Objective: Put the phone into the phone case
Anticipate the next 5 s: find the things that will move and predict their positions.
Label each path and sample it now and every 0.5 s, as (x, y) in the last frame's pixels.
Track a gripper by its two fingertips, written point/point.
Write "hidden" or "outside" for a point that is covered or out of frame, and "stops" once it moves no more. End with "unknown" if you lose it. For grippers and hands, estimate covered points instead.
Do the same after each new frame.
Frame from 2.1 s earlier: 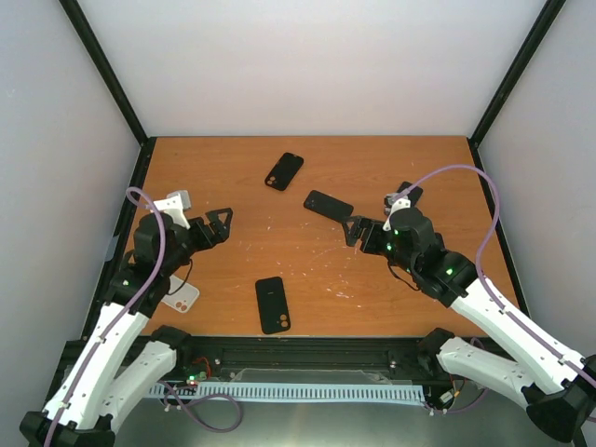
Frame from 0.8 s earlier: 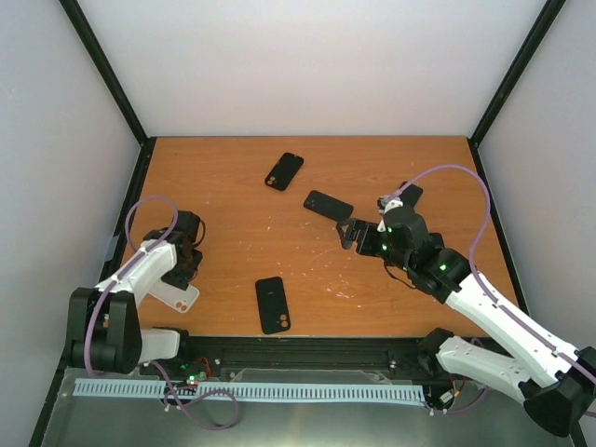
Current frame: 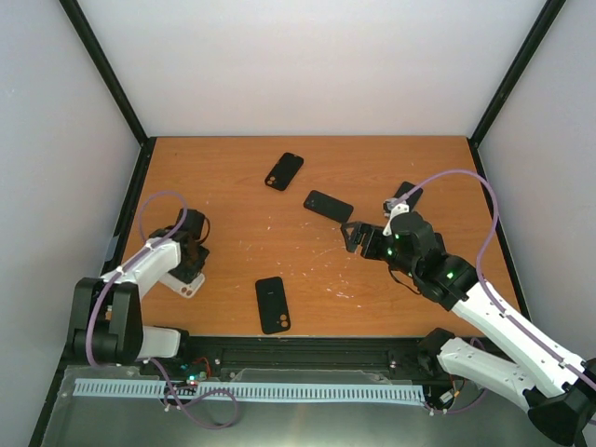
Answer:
white phone case: (180, 277) (240, 233) (263, 217) (254, 221) (263, 224) (267, 224) (271, 224) (299, 227) (328, 246) (332, 276) (329, 281)
blue-edged black phone: (403, 201) (403, 201) (403, 201) (403, 201) (403, 201) (403, 201) (403, 201) (403, 205) (402, 211) (399, 214) (380, 217)
robot's left gripper: (193, 269)/(193, 268) (258, 234)/(258, 234) (274, 231)/(274, 231) (264, 232)/(265, 232) (272, 233)/(273, 233) (277, 233)/(278, 233) (281, 233)/(281, 233) (296, 233)/(296, 233) (332, 276)/(332, 276) (318, 286)/(317, 293) (302, 240)/(313, 270)
robot's right gripper: (344, 225)/(374, 231) (345, 231)/(378, 237) (373, 211)/(410, 218) (416, 225)/(450, 234) (417, 213)/(443, 225) (396, 186)/(422, 201) (395, 196)/(419, 209) (396, 196)/(416, 205) (391, 210)/(412, 216) (389, 202)/(411, 208) (371, 208)/(394, 208)

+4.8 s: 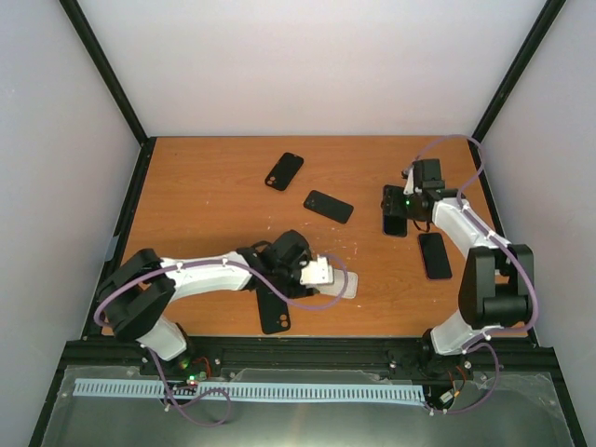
blue-edged black phone: (395, 212) (352, 226) (324, 257) (323, 277) (323, 275) stops
robot's left gripper: (316, 271)/(317, 291) (261, 197)/(288, 213) (249, 204)/(273, 204) (266, 237)/(279, 234) (282, 253)/(291, 251) (290, 259)/(297, 257) (296, 266)/(302, 264) (300, 266)/(302, 266) stops
robot's right gripper: (383, 205)/(405, 209) (342, 227)/(361, 215) (317, 269)/(324, 245) (316, 286)/(319, 264) (316, 285)/(319, 263) (317, 285)/(321, 263) (317, 283)/(321, 261) (317, 280)/(322, 259) (311, 254)/(328, 236) (349, 266)/(365, 268) (356, 276)/(370, 281)

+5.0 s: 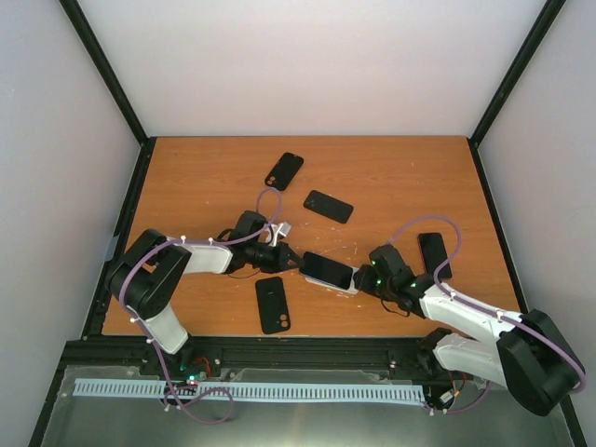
white phone case: (332, 277) (332, 277) (332, 274) (331, 275) (329, 276) (330, 276) (328, 277) (322, 293) stops
blue-edged black phone: (326, 271) (326, 271) (332, 272) (331, 274) (329, 275) (330, 275) (328, 276) (322, 292) stops
robot's left gripper: (302, 264)/(304, 264) (302, 265)/(303, 265) (310, 266)/(312, 266) (308, 268)/(314, 266) (298, 262)/(308, 259) (303, 270)/(308, 269) (300, 266)/(308, 265) (303, 278)/(313, 276) (308, 286)/(316, 285) (314, 303)/(323, 303) (319, 292)/(328, 292)
robot's right gripper: (355, 275)/(369, 281) (347, 273)/(360, 278) (348, 271)/(359, 277) (348, 273)/(358, 280) (345, 283)/(356, 289) (332, 258)/(349, 258) (329, 270)/(344, 268) (326, 277)/(339, 279) (332, 278)/(347, 279) (328, 269)/(344, 271) (325, 270)/(341, 272)

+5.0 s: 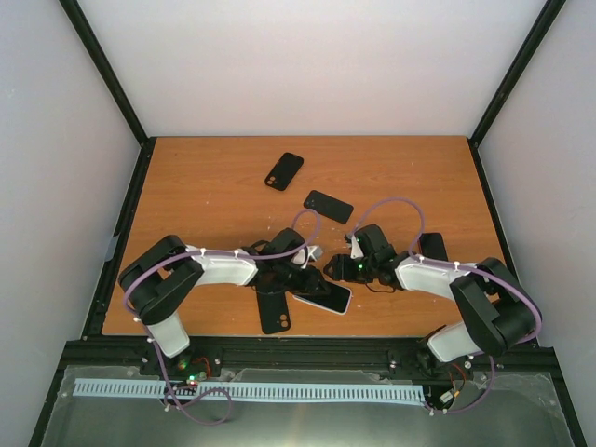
robot's left gripper: (319, 290)/(328, 290) (304, 291)/(314, 291) (302, 308)/(316, 309) (310, 296)/(319, 296) (307, 291)/(314, 291) (303, 293)/(311, 293) (302, 294)/(309, 293) (300, 295)/(307, 295) (300, 294)/(307, 294) (299, 291)/(308, 292) (284, 276)/(297, 275)
robot's right gripper: (325, 270)/(341, 273) (325, 271)/(341, 273) (324, 271)/(341, 273) (322, 271)/(338, 274) (319, 269)/(333, 275) (317, 267)/(328, 274) (315, 270)/(324, 273) (312, 272)/(320, 273) (307, 271)/(313, 273) (314, 278)/(318, 278) (318, 276)/(321, 276)

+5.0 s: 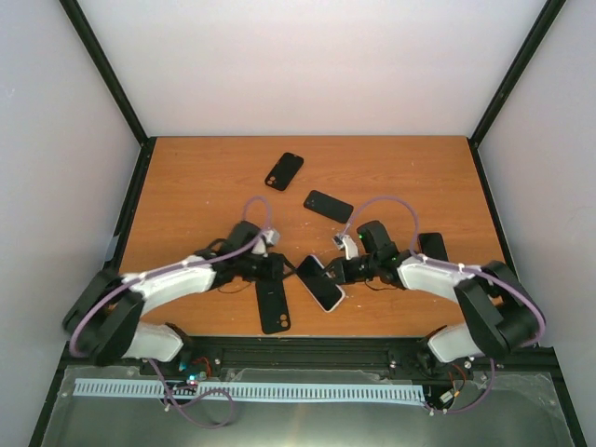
white phone case: (320, 283) (318, 262) (316, 258) (315, 257) (313, 262) (311, 268) (310, 269) (308, 268) (303, 252) (301, 246) (286, 243)
blue-edged black phone: (319, 283) (318, 262) (316, 258) (315, 257) (313, 262) (311, 268) (310, 269) (308, 268) (303, 252) (301, 246) (286, 243)
robot's left gripper: (282, 273)/(295, 271) (279, 239)/(288, 241) (287, 238)/(289, 242) (290, 238)/(291, 238) (290, 241)/(290, 242) (289, 246)/(290, 248) (289, 247)/(290, 248) (289, 246)/(290, 247) (288, 248)/(292, 251) (292, 248)/(293, 248) (271, 242)/(273, 241)
robot's right gripper: (319, 276)/(321, 275) (324, 249)/(325, 248) (321, 249)/(322, 248) (319, 251)/(319, 250) (318, 254)/(318, 252) (315, 245)/(315, 244) (312, 239)/(314, 237) (311, 235)/(311, 235) (314, 215)/(315, 216) (315, 213)/(316, 214) (322, 213)/(335, 218)

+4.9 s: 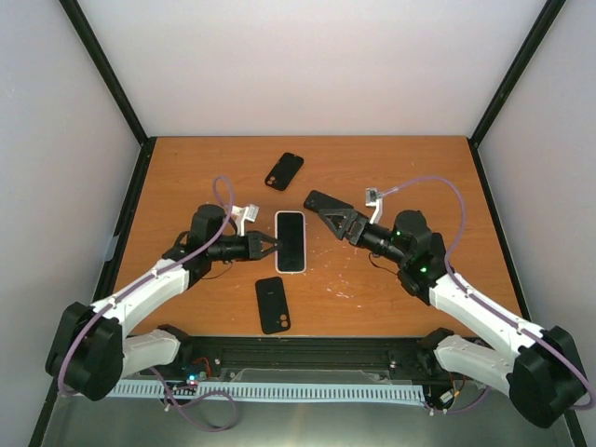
white phone case: (291, 242) (261, 245) (244, 248) stops
blue-edged black phone: (291, 242) (261, 245) (244, 248) stops
black phone case: (284, 171) (284, 171) (284, 171) (284, 171) (284, 171) (284, 171) (282, 170) (279, 167) (277, 174) (277, 186) (277, 186)
robot's left gripper: (278, 244)/(280, 243) (236, 247)/(239, 245) (227, 252)/(237, 245) (218, 237)/(240, 226) (220, 234)/(242, 228) (221, 233)/(242, 228) (219, 231)/(241, 227) (218, 229)/(240, 226) (215, 228)/(238, 225) stops
robot's right gripper: (320, 212)/(332, 217) (326, 216)/(347, 223) (325, 226)/(350, 235) (319, 224)/(333, 230) (297, 193)/(307, 198) (288, 187)/(297, 191) (281, 183)/(289, 187) (286, 188)/(288, 189) (288, 192)/(289, 192) (301, 207)/(304, 207) (290, 191)/(297, 191)

